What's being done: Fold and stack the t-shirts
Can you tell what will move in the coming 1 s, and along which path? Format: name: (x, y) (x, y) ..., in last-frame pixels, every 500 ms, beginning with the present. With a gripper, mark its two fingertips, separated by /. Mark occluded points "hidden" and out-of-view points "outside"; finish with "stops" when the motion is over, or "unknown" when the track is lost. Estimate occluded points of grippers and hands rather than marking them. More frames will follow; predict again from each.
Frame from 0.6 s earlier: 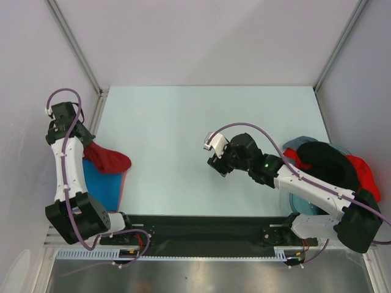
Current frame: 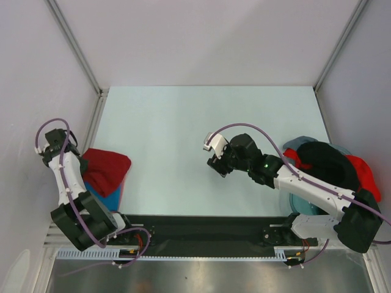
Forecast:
folded red t-shirt: (104, 170) (100, 175) (94, 179)
robot's left gripper: (82, 176)/(82, 176) (72, 189)/(80, 173) (142, 164)/(158, 153)
robot's right gripper: (211, 166)/(217, 154) (210, 167)/(217, 155) (211, 173)/(220, 166)

